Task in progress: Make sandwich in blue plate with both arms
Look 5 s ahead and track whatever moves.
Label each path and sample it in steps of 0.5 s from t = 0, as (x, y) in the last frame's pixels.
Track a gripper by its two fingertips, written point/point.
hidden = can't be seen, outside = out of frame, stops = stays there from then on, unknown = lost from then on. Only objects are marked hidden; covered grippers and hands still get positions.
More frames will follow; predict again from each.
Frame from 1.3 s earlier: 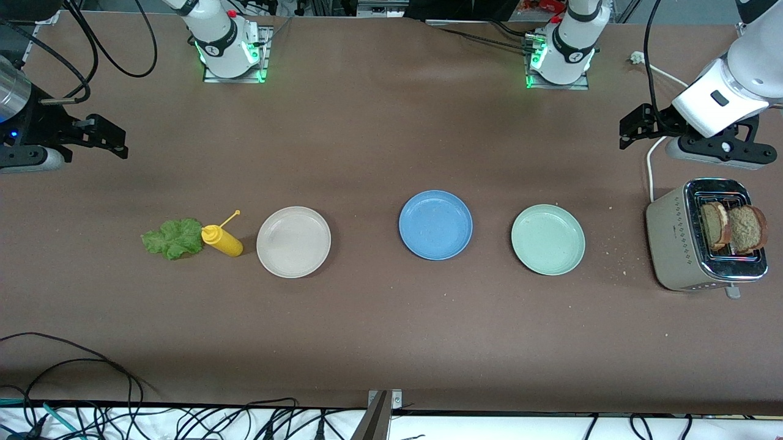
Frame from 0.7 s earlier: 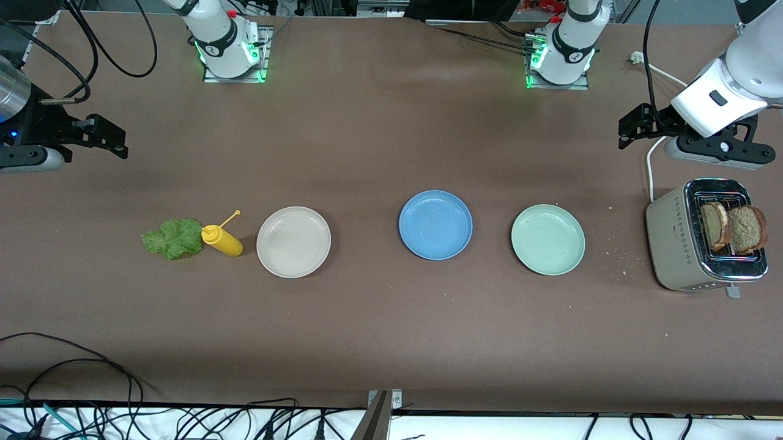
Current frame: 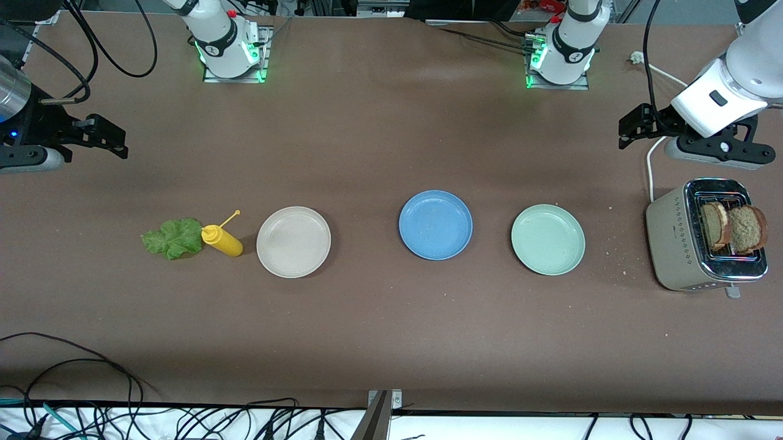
bread slice: (710, 227) (710, 227) (710, 227) (710, 227) (710, 227) (710, 227) (710, 227) (710, 227) (717, 227) (724, 218) (642, 203)
robot's left gripper: (622, 144)/(671, 152) (623, 144)/(672, 152) (623, 144)/(672, 152) (621, 146)/(670, 154) (628, 162)/(674, 168) (696, 209)/(742, 214) (711, 215)/(753, 220) (704, 219)/(722, 221) (721, 220)/(725, 220) (742, 205)/(746, 205) (665, 188)/(668, 190)

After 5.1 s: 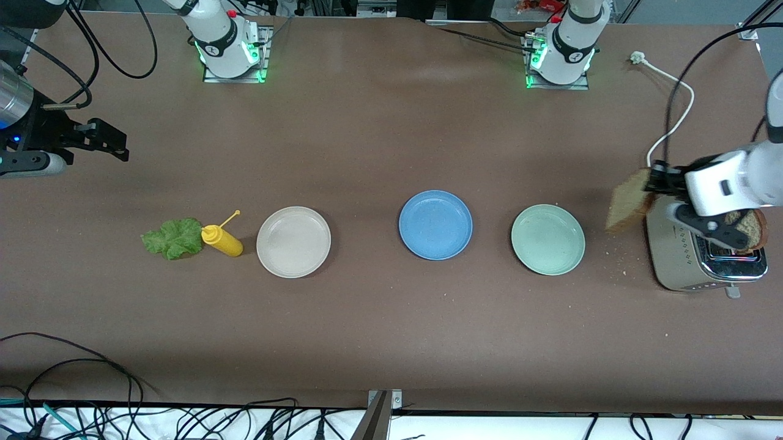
bread slice: (630, 202) (502, 207) (425, 207) (426, 214) (436, 221) stops
robot's left gripper: (650, 187)/(653, 188) (505, 184)/(508, 185) (425, 200)/(427, 202) (440, 208)/(442, 210) (452, 214)/(455, 218) (453, 210)/(467, 227) (474, 212)/(490, 233) (514, 205)/(543, 226) (578, 181)/(623, 198) (617, 151)/(666, 162) (625, 152)/(673, 162)

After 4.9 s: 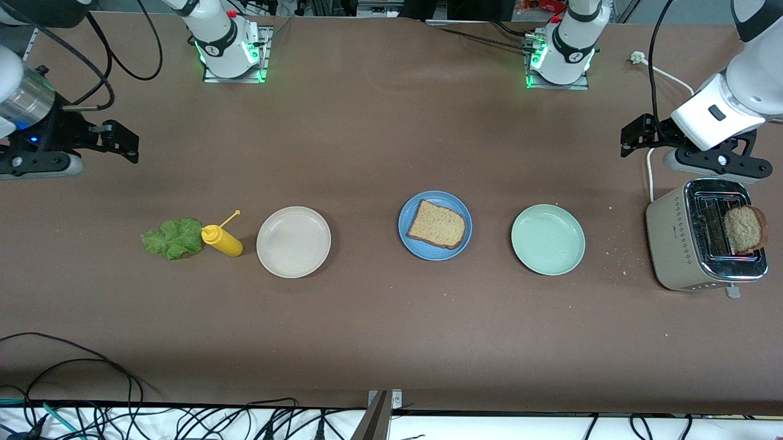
green lettuce leaf: (174, 238) (174, 238) (174, 238) (174, 238) (174, 238) (175, 238) (177, 238) (178, 239) (179, 240) (170, 226) (198, 212)
robot's right gripper: (80, 161)/(133, 159) (76, 163)/(123, 162) (95, 178)/(140, 177) (107, 209)/(148, 202) (135, 250)/(172, 243) (155, 261)/(188, 252) (151, 253)/(183, 242) (159, 250)/(179, 242) (163, 246)/(165, 245) (151, 231)/(153, 230) (171, 214)/(174, 214)

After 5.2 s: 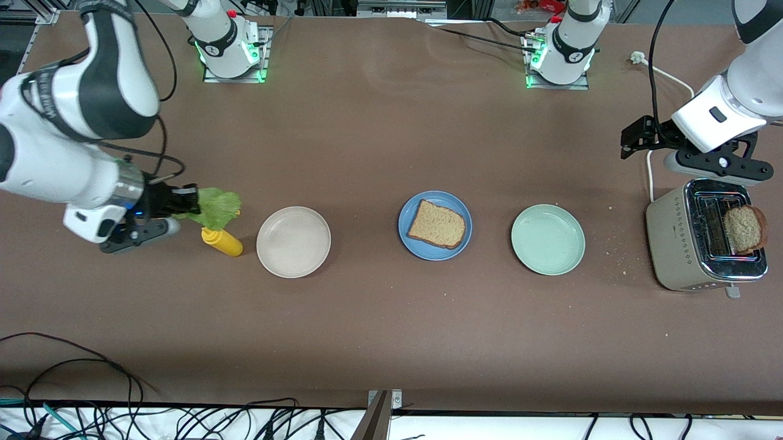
green lettuce leaf: (210, 208) (305, 214) (399, 220) (439, 219) (445, 223) (443, 227) (439, 228) stops
robot's right gripper: (192, 211)/(194, 211) (284, 212)/(286, 211) (382, 214)/(384, 214) (432, 210)/(434, 210) (432, 214)/(433, 215) (420, 226)/(437, 230) (404, 228)/(436, 234) (340, 240)/(375, 240) (267, 234)/(302, 224) (216, 235)/(245, 214) (189, 240)/(209, 208)

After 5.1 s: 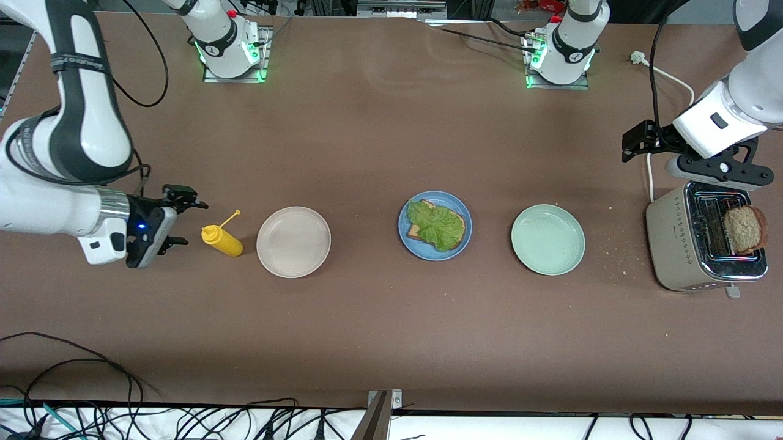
yellow mustard bottle: (223, 241) (223, 241) (223, 241) (223, 241) (223, 241) (224, 242) (226, 250) (217, 255) (237, 254) (295, 242) (340, 227)
robot's right gripper: (185, 240)/(204, 207) (169, 240)/(178, 204) (182, 243)/(183, 207) (189, 244)/(191, 211) (202, 256)/(204, 224) (225, 264)/(227, 232) (246, 262)/(246, 241) (242, 258)/(242, 255) (249, 256)/(249, 254) (293, 239)/(294, 237) (329, 214)/(330, 212)

